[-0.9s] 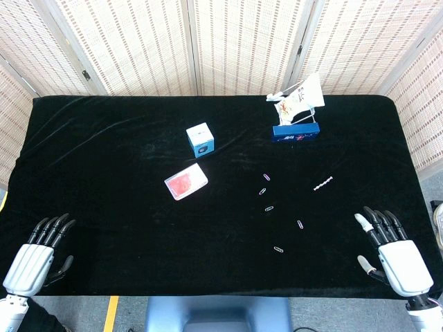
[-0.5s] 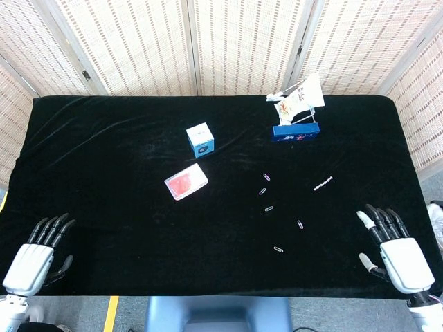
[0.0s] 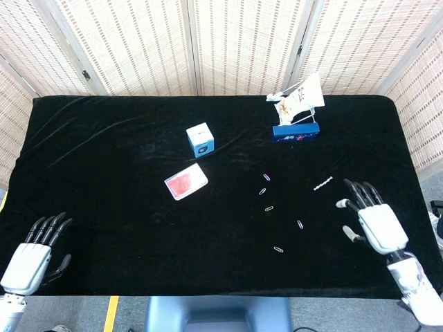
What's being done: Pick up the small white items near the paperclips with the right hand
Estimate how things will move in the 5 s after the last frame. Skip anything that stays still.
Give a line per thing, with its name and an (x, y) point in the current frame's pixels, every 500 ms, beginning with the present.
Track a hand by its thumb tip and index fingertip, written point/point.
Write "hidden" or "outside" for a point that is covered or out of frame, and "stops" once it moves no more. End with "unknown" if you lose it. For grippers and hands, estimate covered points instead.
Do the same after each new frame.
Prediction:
white beaded magnetic stick: (323, 183) (323, 183) (323, 183) (323, 183) (323, 183) (323, 183) (324, 182) (319, 179) (304, 178) (283, 176) (272, 177)
left robot hand: (69, 255)/(72, 219) (67, 255)/(69, 219) (65, 255)/(67, 219) (63, 255)/(66, 219) (63, 255)/(65, 218) (62, 255)/(64, 218) (62, 255)/(63, 218) (62, 254)/(64, 218) (61, 254)/(62, 217) (56, 253)/(57, 216) (51, 252)/(50, 215)
right robot hand: (344, 227)/(337, 205) (335, 210)/(330, 194) (330, 199)/(326, 186) (323, 193)/(321, 182) (319, 192)/(316, 181) (317, 190)/(316, 183) (317, 187)/(316, 183) (313, 184)/(312, 180) (297, 183)/(295, 179) (276, 182)/(274, 177) (266, 182)/(263, 177)

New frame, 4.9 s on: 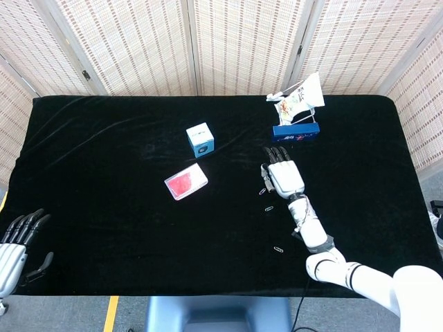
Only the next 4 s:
white beaded magnetic stick: (273, 176) (270, 181) (269, 186) (271, 189) (274, 186) (305, 191) (340, 205) (354, 218) (346, 226)
paperclip: (267, 178) (264, 183) (263, 188) (265, 191) (267, 186) (298, 188) (333, 200) (347, 211) (348, 218)
paperclip: (262, 191) (262, 191) (262, 191) (262, 191) (265, 188) (295, 190) (330, 202) (344, 214) (344, 220)
left robot hand: (51, 252)/(51, 215) (51, 252)/(50, 215) (52, 253)/(51, 215) (53, 253)/(53, 216) (53, 253)/(52, 216) (57, 254)/(57, 217) (61, 253)/(62, 217) stops
right robot hand: (267, 181)/(264, 176) (264, 186)/(261, 181) (263, 191)/(260, 186) (266, 194)/(263, 189) (270, 190)/(268, 186) (304, 195)/(301, 189) (341, 209)/(338, 202) (355, 221)/(353, 215) (360, 227)/(357, 202)

